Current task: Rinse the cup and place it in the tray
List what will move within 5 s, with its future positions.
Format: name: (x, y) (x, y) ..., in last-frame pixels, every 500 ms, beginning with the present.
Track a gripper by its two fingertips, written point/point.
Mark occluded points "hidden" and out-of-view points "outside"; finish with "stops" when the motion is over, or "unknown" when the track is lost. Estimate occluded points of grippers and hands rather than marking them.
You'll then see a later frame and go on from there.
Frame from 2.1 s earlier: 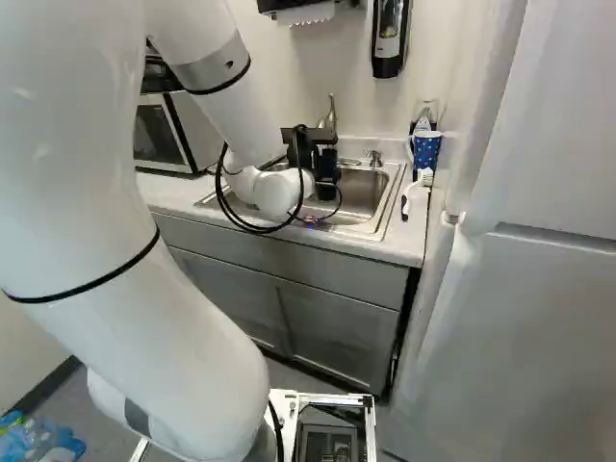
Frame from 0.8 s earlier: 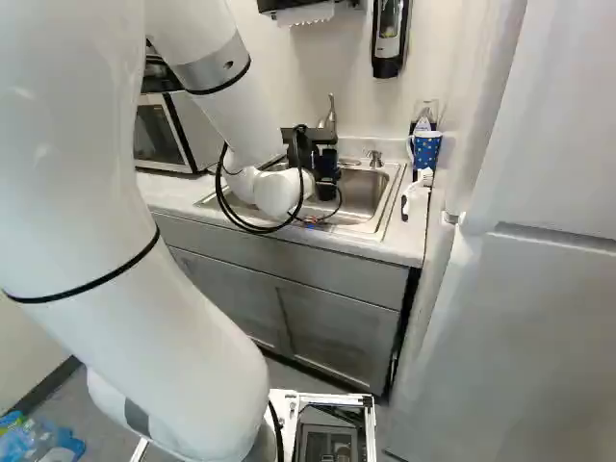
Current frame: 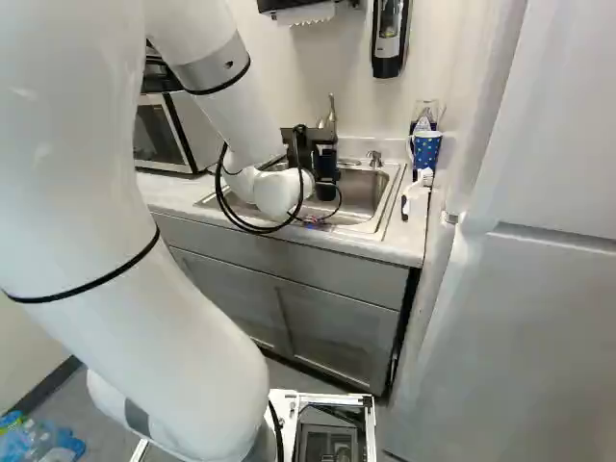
dark blue cup: (326, 173) (322, 173) (314, 172) (298, 163) (283, 153) (270, 147) (260, 145) (250, 142) (246, 142) stops
black robot gripper: (314, 170)/(339, 172) (311, 170)/(336, 172) (302, 169)/(327, 171) (286, 159)/(312, 161) (271, 148)/(297, 150) (258, 142)/(284, 144) (248, 140)/(274, 142) (239, 137)/(265, 139) (235, 136)/(260, 140) (236, 134)/(260, 144) (238, 131)/(258, 148)

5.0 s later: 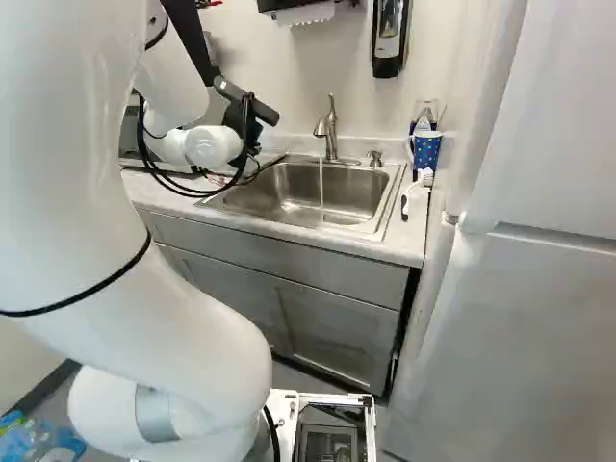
black robot gripper: (238, 131)/(258, 148) (240, 130)/(255, 150) (242, 128)/(252, 152) (244, 128)/(249, 153) stops

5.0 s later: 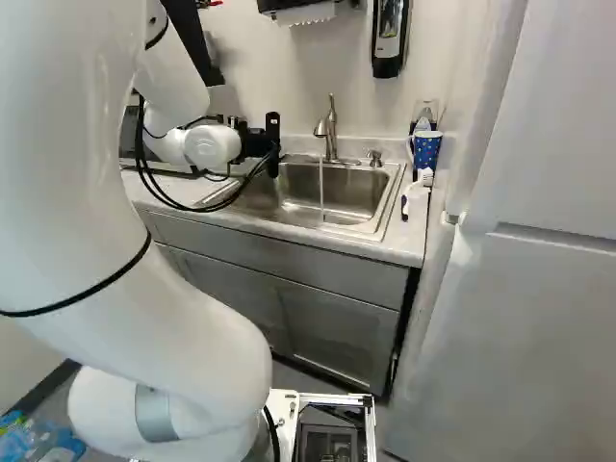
black robot gripper: (247, 129)/(244, 153) (244, 128)/(248, 153) (242, 128)/(251, 152) (240, 129)/(254, 151) (238, 131)/(258, 148) (236, 133)/(260, 145) (235, 136)/(261, 141) stops

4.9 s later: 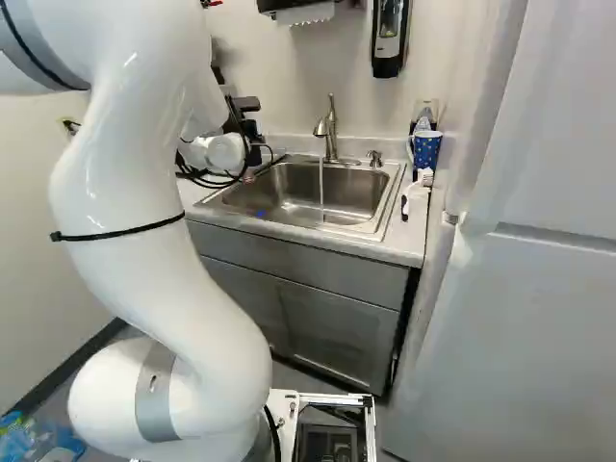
black robot gripper: (238, 138)/(263, 140) (235, 138)/(260, 139) (235, 140)/(260, 141) (234, 142)/(261, 143) (230, 142)/(266, 144) (227, 137)/(268, 139) (226, 129)/(268, 131) (224, 120)/(266, 121) (223, 111)/(267, 113) (229, 104)/(272, 105) (236, 96)/(279, 98)

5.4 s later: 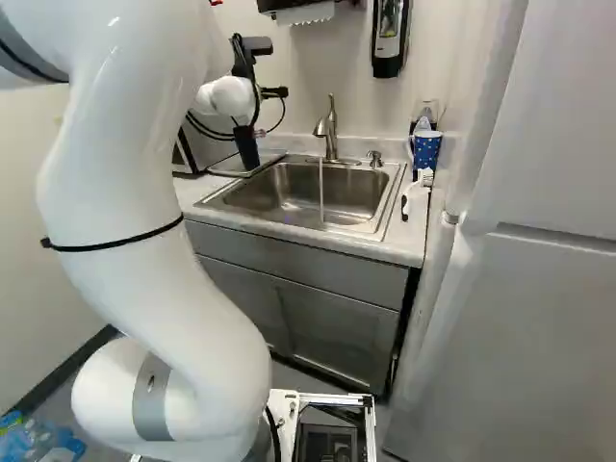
black robot gripper: (244, 90)/(287, 92) (253, 83)/(296, 85) (263, 76)/(306, 78) (275, 71)/(319, 73) (287, 76)/(330, 78) (292, 81)/(334, 83) (294, 84)/(335, 86) (293, 86)/(335, 88) (292, 86)/(333, 88) stops

